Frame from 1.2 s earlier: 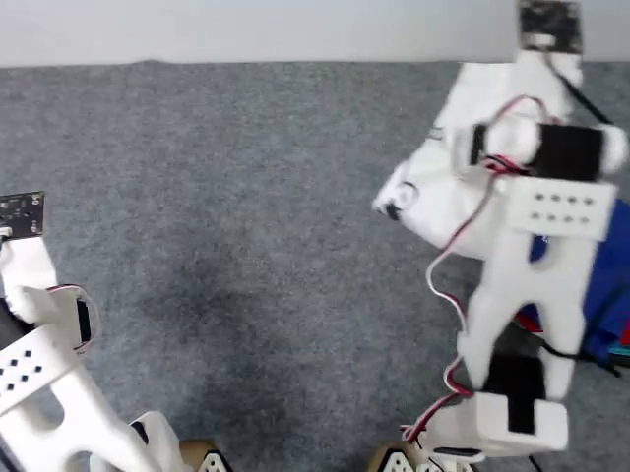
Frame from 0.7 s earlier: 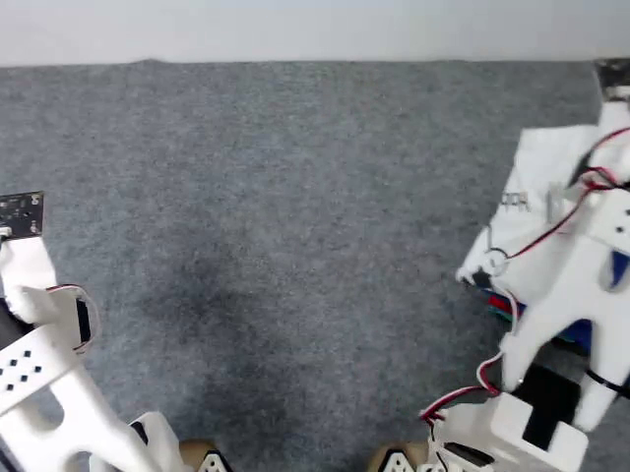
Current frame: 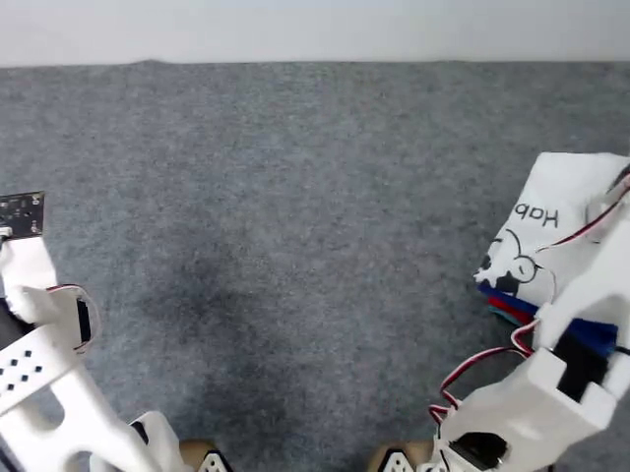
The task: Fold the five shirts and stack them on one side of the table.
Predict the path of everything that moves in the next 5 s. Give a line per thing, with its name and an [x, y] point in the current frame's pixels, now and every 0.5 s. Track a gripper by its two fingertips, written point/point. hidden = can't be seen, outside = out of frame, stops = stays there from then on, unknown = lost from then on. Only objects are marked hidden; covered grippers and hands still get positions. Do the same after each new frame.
left gripper: [71, 326]/[61, 330] [71, 326]/[61, 330] [71, 326]/[61, 330] [71, 326]/[61, 330] [71, 326]/[61, 330] [71, 326]/[61, 330] [65, 320]/[55, 324] [72, 316]/[62, 319] [98, 316]/[89, 319] [124, 316]/[115, 318] [156, 325]/[147, 325]
right gripper: [606, 227]/[597, 225] [606, 229]/[587, 221] [567, 245]/[541, 229] [592, 229]/[566, 224] [622, 253]/[600, 248] [571, 214]/[544, 212] [566, 202]/[541, 200] [551, 210]/[528, 207] [519, 247]/[501, 244] [488, 284]/[473, 280] [461, 316]/[451, 313]

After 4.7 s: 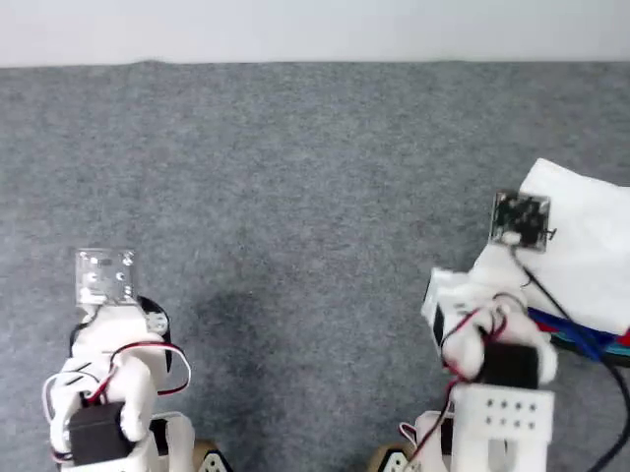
left gripper: [135, 317]/[126, 318] [166, 329]/[157, 327] [179, 330]/[170, 328] [178, 332]/[170, 330] [170, 332]/[161, 332] [161, 332]/[153, 333] stops
right gripper: [475, 299]/[462, 295] [455, 324]/[446, 321] [447, 334]/[439, 333] [446, 343]/[437, 342] stops

